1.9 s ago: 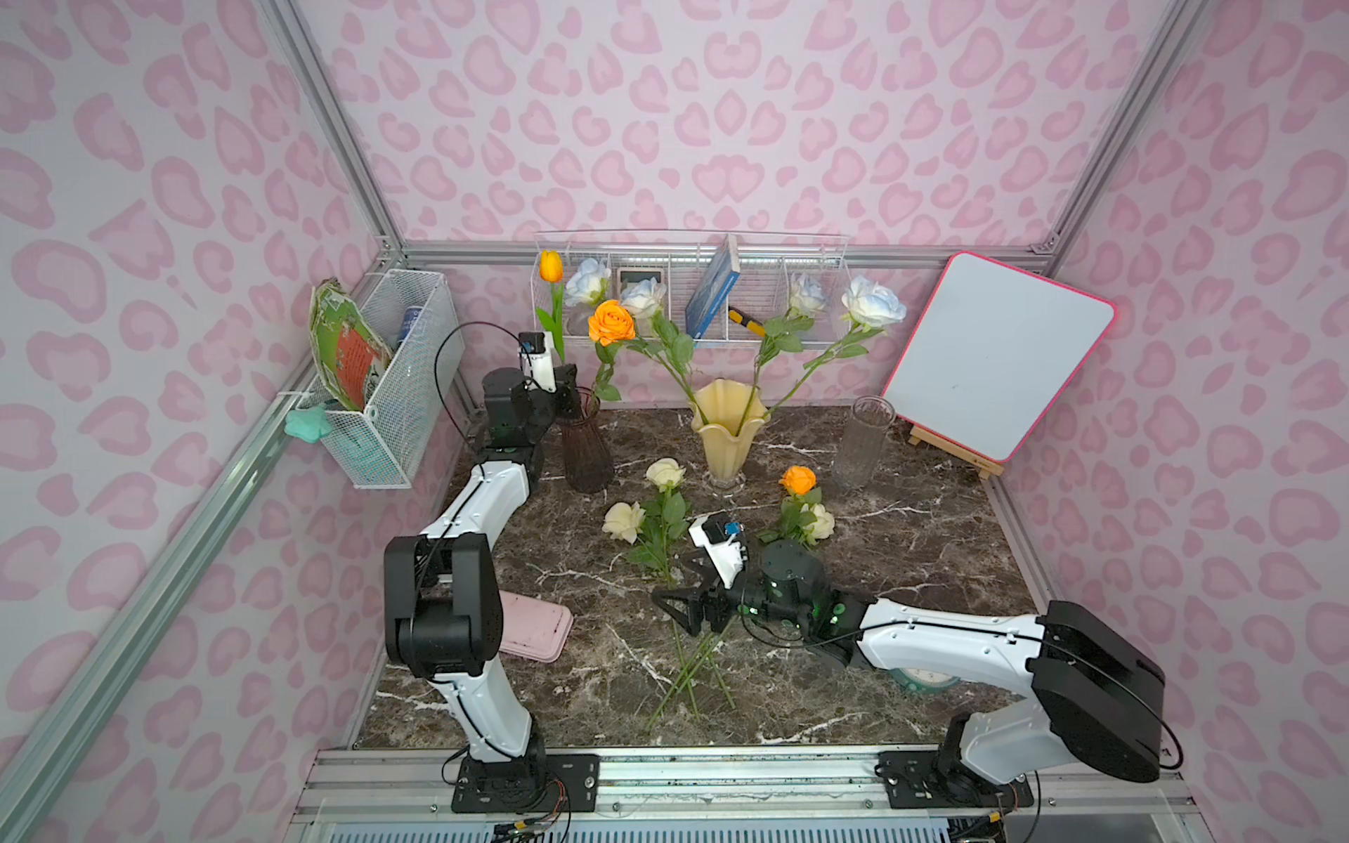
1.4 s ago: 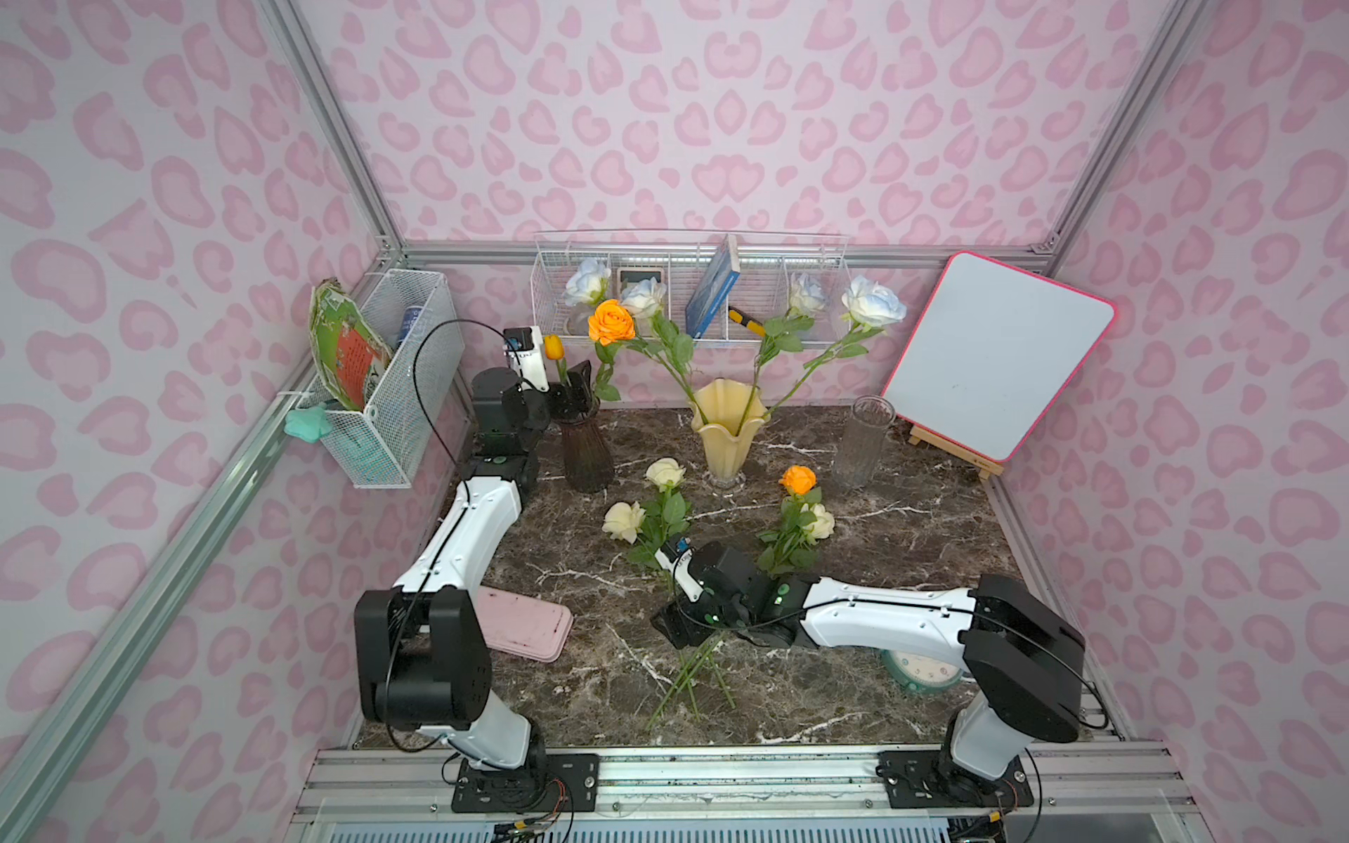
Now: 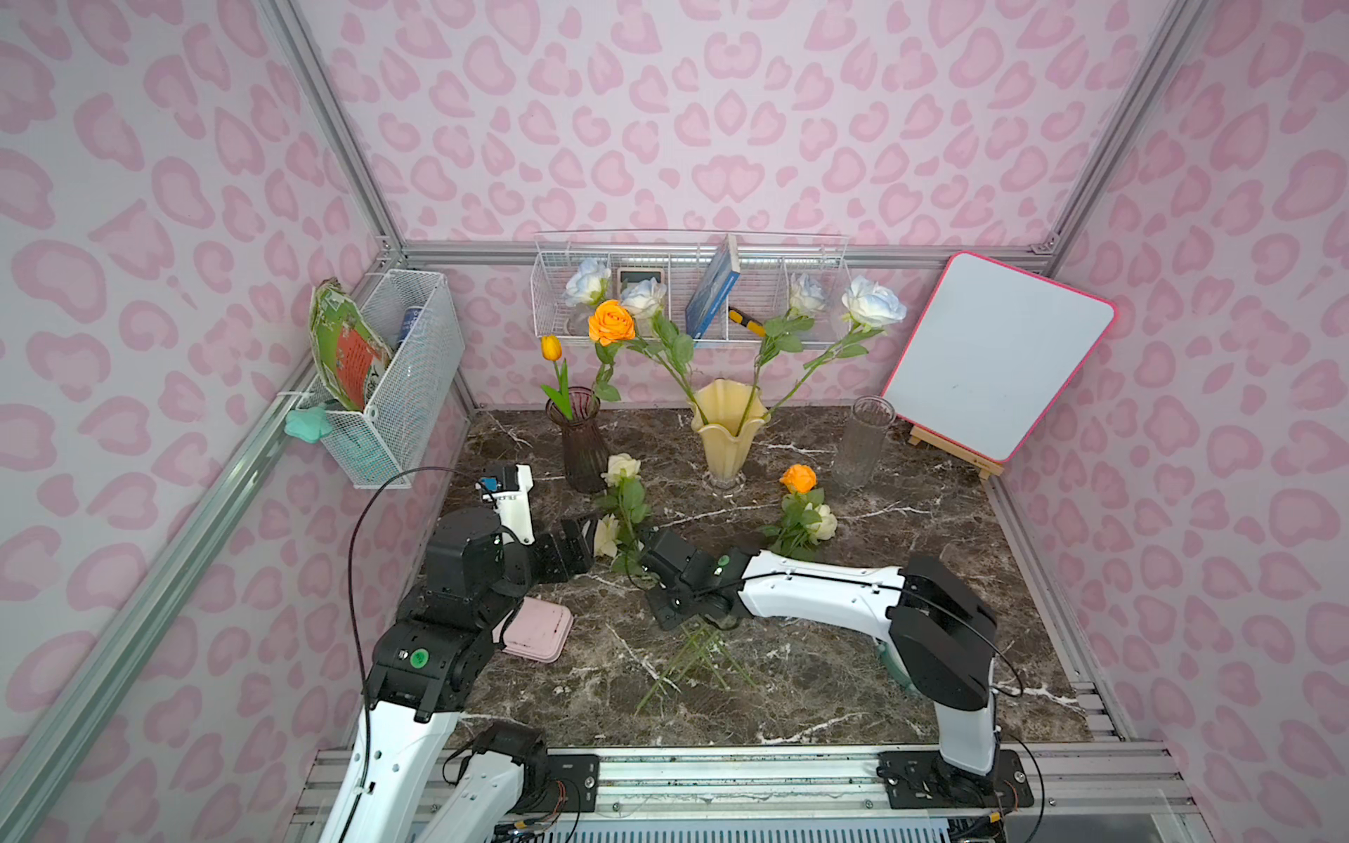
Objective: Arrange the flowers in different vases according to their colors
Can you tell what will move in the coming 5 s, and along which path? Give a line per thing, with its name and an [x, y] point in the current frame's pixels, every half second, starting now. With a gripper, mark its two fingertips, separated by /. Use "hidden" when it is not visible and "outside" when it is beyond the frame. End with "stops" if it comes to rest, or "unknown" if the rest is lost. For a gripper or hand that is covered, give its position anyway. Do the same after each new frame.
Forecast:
cream rose: [641, 548] [623, 446] [605, 338] [795, 181] [944, 137] [1033, 169] [976, 231] [946, 296] [935, 351] [943, 361] [944, 362]
robot's left gripper: [545, 522]/[596, 517] [552, 536]/[601, 529] [557, 543]/[604, 535] [560, 545]/[607, 537] [569, 543]/[615, 536] [581, 542]/[626, 536] [619, 544]/[663, 543] [624, 548]/[667, 546] [637, 567]/[679, 556] [662, 592]/[704, 589] [720, 612]/[759, 625]
robot's right gripper: [661, 600]/[663, 599] [656, 528]/[658, 527] [634, 465]/[636, 463] [720, 348]/[722, 346] [861, 283]/[863, 282] [927, 308]/[930, 308] [912, 332]/[914, 333] [874, 377]/[887, 380] [849, 388]/[889, 392] [771, 441]/[808, 432] [808, 498]/[842, 501]

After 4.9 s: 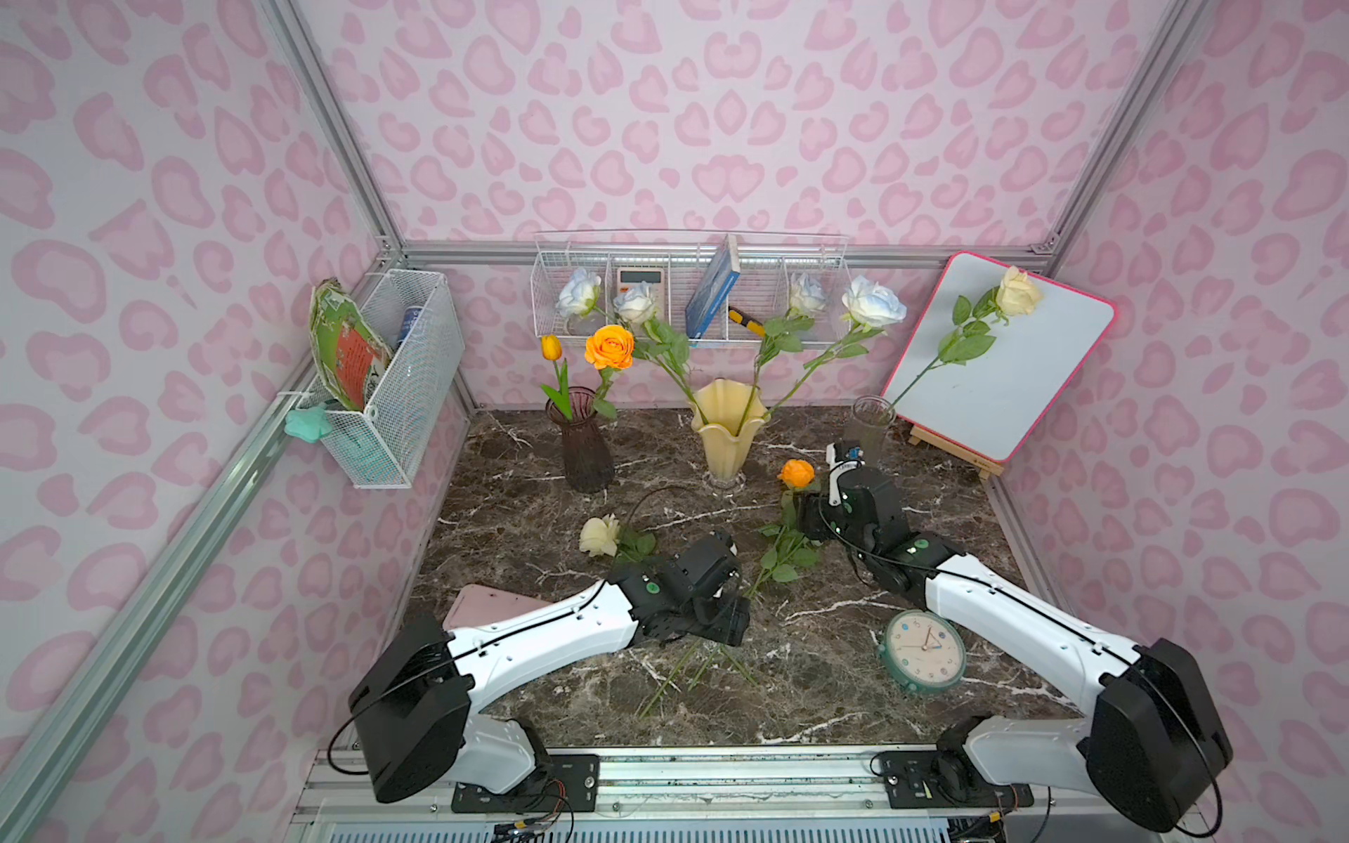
orange rose: [765, 561] [765, 561] [765, 561] [765, 561] [750, 529] [720, 422] [673, 238] [679, 207] [658, 215] [559, 200] [513, 171]
pale blue rose: [818, 362] [818, 362] [818, 362] [818, 362] [809, 365] [758, 347] [659, 280] [495, 611] [495, 698] stops
robot's left gripper: [708, 612]/[749, 624] [731, 610]/[763, 624] [738, 607]/[757, 617] [738, 606]/[744, 609] [739, 587]/[742, 588] [698, 501]/[702, 503] [628, 392]/[634, 394] [647, 373]/[652, 375] [632, 376]/[637, 378] [576, 355]/[581, 356] [546, 319]/[550, 319]
robot's right gripper: [796, 495]/[830, 495] [820, 512]/[853, 516] [820, 512]/[853, 515] [816, 513]/[848, 515] [813, 515]/[844, 517] [759, 531]/[788, 527] [731, 552]/[760, 547] [727, 554]/[755, 549] [722, 564]/[750, 558] stops

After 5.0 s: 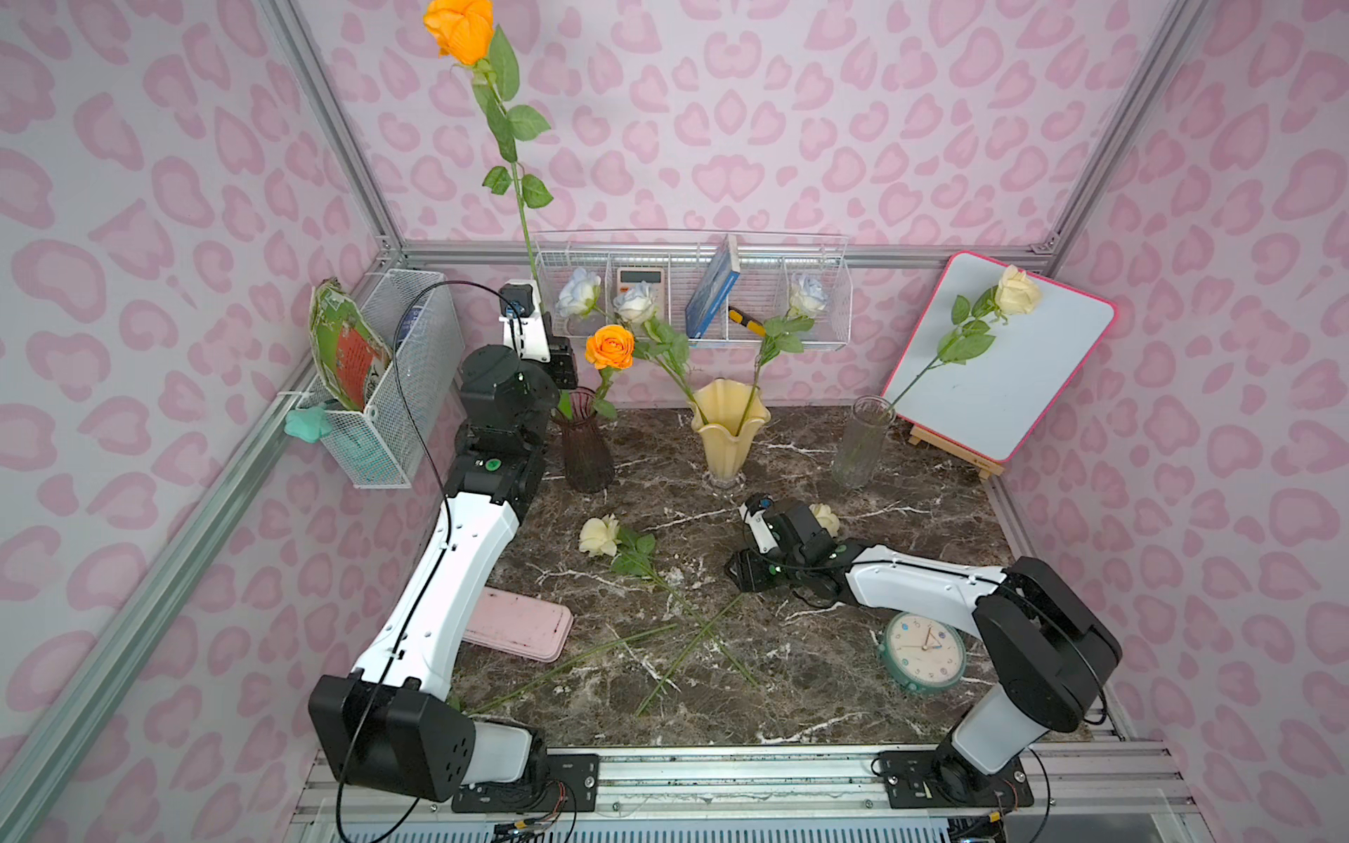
orange rose: [510, 169] [537, 194] [552, 295] [545, 345] stops
pale blue rose: [489, 704] [489, 704] [489, 704] [489, 704] [489, 704] [489, 704] [489, 704] [492, 694] [501, 675] [505, 610] [588, 435]
robot's left gripper: [545, 316]/[549, 316] [565, 314]/[570, 314] [579, 359]/[582, 359] [552, 361]/[588, 360] [520, 384]/[562, 377] [500, 497]/[540, 475] [501, 545]/[541, 522] [492, 550]/[533, 528] [488, 553]/[529, 531] [478, 533]/[521, 511] [467, 500]/[511, 480]
robot's right gripper: [725, 570]/[752, 562] [719, 564]/[745, 555] [714, 559]/[740, 548] [705, 563]/[731, 549] [647, 629]/[658, 595] [596, 659]/[596, 620] [594, 665]/[592, 633] [596, 661]/[596, 655] [609, 656]/[609, 654] [624, 613]/[624, 611] [697, 520]/[698, 518]

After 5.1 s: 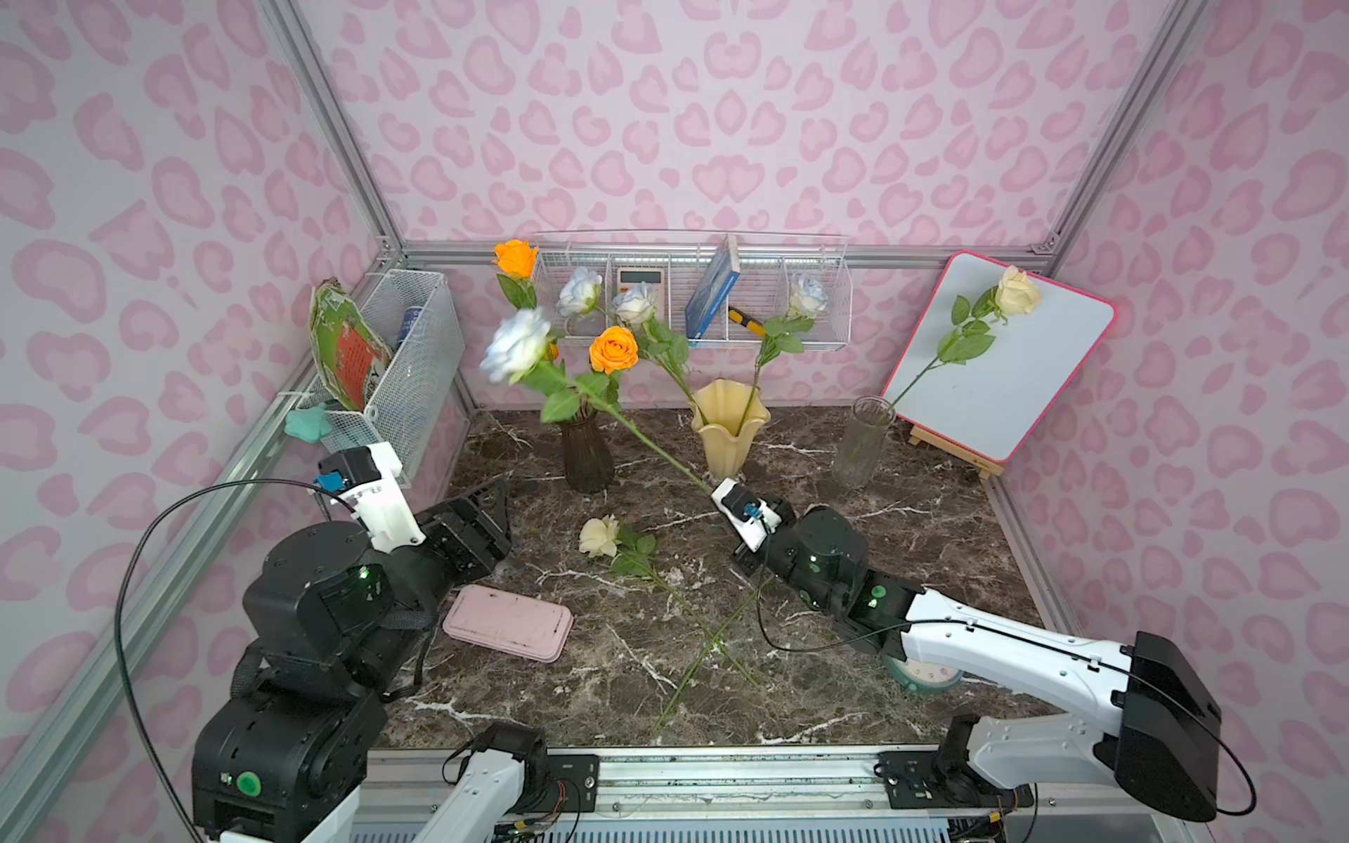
pale blue rose: [601, 409] [703, 270] [710, 282] [694, 331] [678, 380] [648, 394] stops
cream rose: [658, 584] [658, 584] [658, 584] [658, 584] [658, 584] [658, 584] [658, 584] [663, 580] [674, 548] [738, 451] [814, 340]
robot's left gripper: [461, 498]/[507, 479] [508, 521]/[549, 507] [579, 571]/[613, 563] [607, 575]/[640, 567] [631, 590]/[664, 579] [653, 597]/[683, 580] [659, 606]/[687, 592] [673, 600]/[676, 599] [681, 571]/[684, 571] [700, 521]/[703, 521] [794, 374]/[798, 375]
robot's right gripper: [711, 500]/[712, 498] [747, 396]/[749, 395] [734, 345]/[736, 345] [729, 385]/[745, 380] [759, 409]/[789, 401] [748, 487]/[778, 475] [774, 540]/[802, 530] [779, 555]/[807, 545] [778, 570]/[805, 560] [778, 579]/[804, 570] [787, 581]/[814, 574]

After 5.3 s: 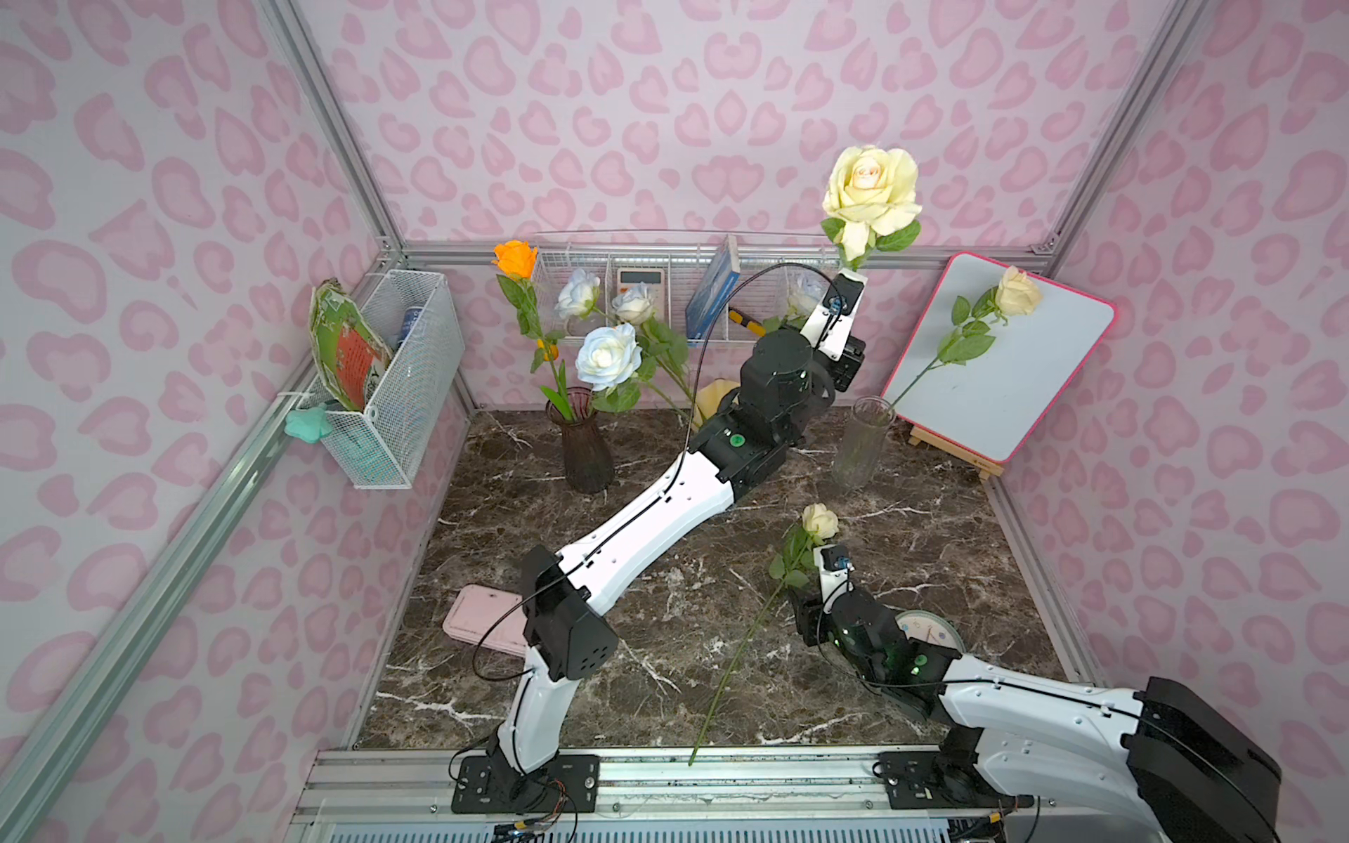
cream rose: [860, 274] [855, 281] [854, 295] [842, 340] [817, 380] [772, 413] [727, 447] [727, 499] [725, 521] stops
robot's left gripper: [844, 301]/[848, 303] [860, 287]/[863, 288] [875, 313]/[878, 314] [873, 349]/[878, 352] [833, 362]/[867, 380] [786, 390]/[824, 411] [748, 422]/[786, 443] [726, 436]/[764, 456] [723, 444]/[760, 466] [687, 496]/[720, 517] [652, 536]/[678, 556]
robot's right gripper: [789, 587]/[815, 581] [790, 593]/[815, 587] [805, 602]/[830, 596] [806, 601]/[831, 595] [755, 619]/[777, 615] [733, 632]/[757, 631] [733, 619]/[743, 620] [746, 616]/[754, 616] [764, 622]/[777, 622] [787, 642]/[805, 642] [786, 645]/[804, 644]

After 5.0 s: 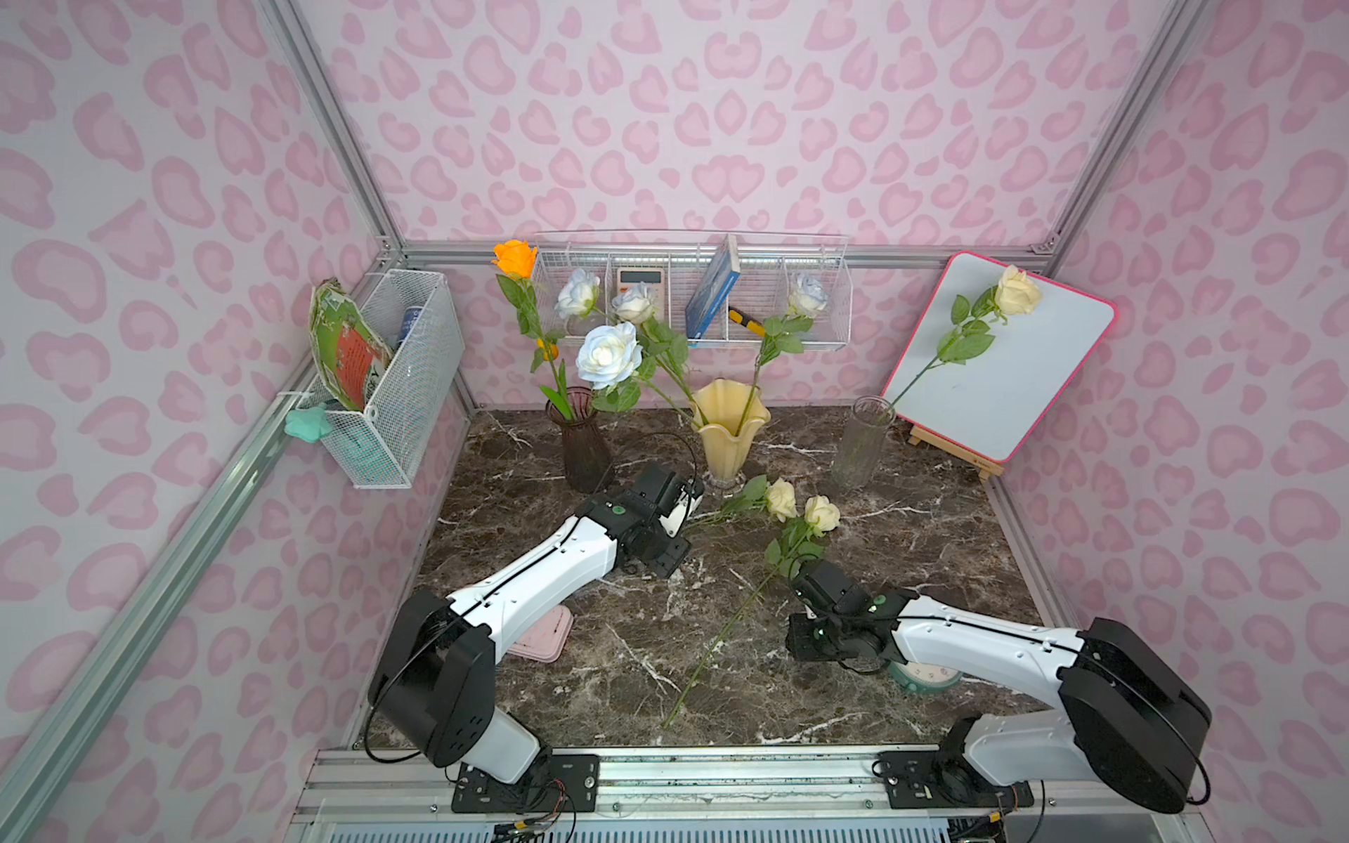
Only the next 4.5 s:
cream rose: [721, 521] [721, 521] [721, 521] [721, 521] [712, 519] [726, 513] [794, 456] [888, 367] [918, 312] [899, 324]
robot's left gripper: [652, 536]/[678, 556] [650, 534]/[672, 554] [654, 531]/[673, 550] [654, 533]/[670, 548] [666, 547]/[668, 548] [677, 551]/[679, 552] [745, 514]/[747, 516] [870, 406]/[872, 408] [894, 345]/[896, 347] [885, 361]/[887, 362]
robot's right gripper: [786, 645]/[804, 644] [770, 649]/[787, 648] [766, 650]/[783, 649] [752, 651]/[769, 649] [762, 665]/[778, 663] [764, 667]/[781, 665] [773, 668]/[789, 666] [772, 665]/[788, 663] [763, 653]/[777, 652] [753, 650]/[766, 649]

